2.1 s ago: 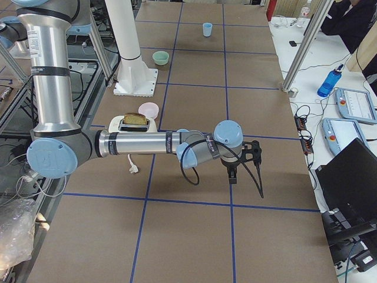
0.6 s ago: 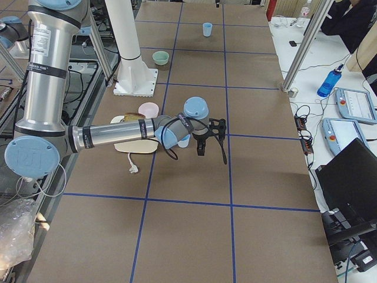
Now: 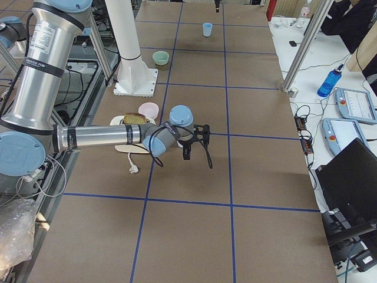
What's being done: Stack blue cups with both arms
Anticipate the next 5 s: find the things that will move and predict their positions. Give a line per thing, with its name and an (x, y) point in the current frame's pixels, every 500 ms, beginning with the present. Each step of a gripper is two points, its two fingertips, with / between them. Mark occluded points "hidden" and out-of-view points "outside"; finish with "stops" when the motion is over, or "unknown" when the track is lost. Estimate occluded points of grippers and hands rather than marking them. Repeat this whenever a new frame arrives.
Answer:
light blue cup: (207, 29) (207, 29) (207, 29) (207, 29) (207, 29) (207, 29) (207, 29) (207, 29) (209, 29) (213, 29) (216, 29)
robot's left gripper: (216, 8)/(216, 12) (215, 9)/(216, 14) (215, 11)/(215, 15) (214, 15)/(214, 19) (211, 18)/(210, 22) (208, 20)/(207, 24) (207, 22)/(206, 26) (207, 24)/(206, 27) (207, 26)/(207, 26) (210, 25)/(210, 25) (215, 24)/(215, 24)
robot's right gripper: (189, 139)/(188, 156) (184, 137)/(183, 153) (187, 135)/(186, 150) (189, 135)/(188, 151) (189, 135)/(188, 150) (189, 134)/(188, 150) (189, 134)/(188, 150) (189, 134)/(188, 150) (189, 134)/(188, 149) (188, 134)/(187, 149) (185, 134)/(184, 149)

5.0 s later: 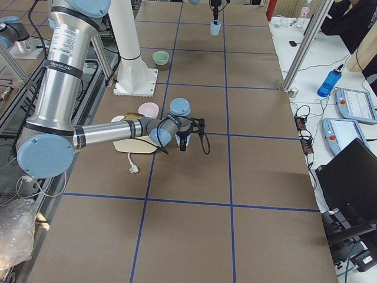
light blue cup: (216, 28) (217, 35) (215, 43) (211, 51) (210, 55) hidden hidden hidden hidden (200, 80) (200, 80)
light blue cup: (183, 139) (183, 139) (183, 139) (183, 138) (184, 137) (190, 130) (198, 120) (204, 112) (205, 111) (207, 109) (209, 101)
robot's left gripper: (214, 24)/(214, 24) (217, 29)/(217, 29) (212, 42)/(212, 42) (210, 46)/(210, 46) (208, 50)/(208, 51) (204, 61)/(204, 61) (202, 70)/(203, 70) (202, 73)/(202, 73) (201, 74)/(201, 74) stops
robot's right gripper: (185, 134)/(184, 149) (183, 134)/(182, 149) (183, 134)/(182, 149) (183, 135)/(182, 147) (183, 141)/(183, 142) (185, 136)/(185, 136) (197, 123)/(197, 124) (204, 116)/(204, 116) (205, 114)/(205, 114) stops

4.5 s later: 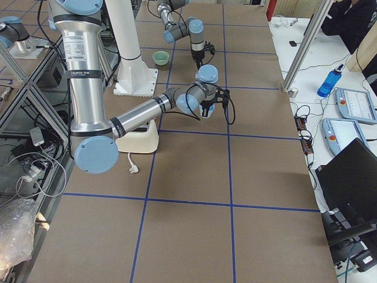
light blue cup: (207, 109) (209, 100) (211, 92) (213, 83) (208, 71) (206, 66) (205, 65) (204, 66) (203, 67) (203, 69) (202, 70)
robot's left gripper: (199, 75)/(199, 75) (199, 74)/(200, 76) (199, 67)/(201, 72) (208, 46)/(209, 51) (218, 25)/(217, 29) (220, 12)/(219, 16) (222, 5)/(221, 8) outside/(222, 0) outside stops
robot's right gripper: (206, 113)/(205, 114) (206, 113)/(206, 114) (210, 105)/(210, 106) (212, 87)/(212, 87) (206, 73)/(206, 74) (204, 67)/(204, 67) (202, 68)/(202, 68) (202, 68)/(202, 69) (202, 69)/(202, 70) stops

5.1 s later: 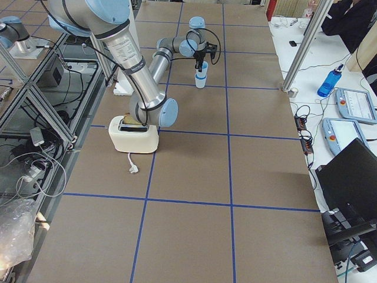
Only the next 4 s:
light blue cup: (201, 70) (201, 73) (201, 76) stops
robot's right gripper: (200, 71)/(200, 71) (200, 72)/(200, 72) (200, 72)/(200, 73) (204, 67)/(201, 75) (227, 76)/(226, 88) (239, 110)/(242, 125) (229, 139)/(234, 156) (225, 150)/(229, 168) (228, 148)/(232, 166)

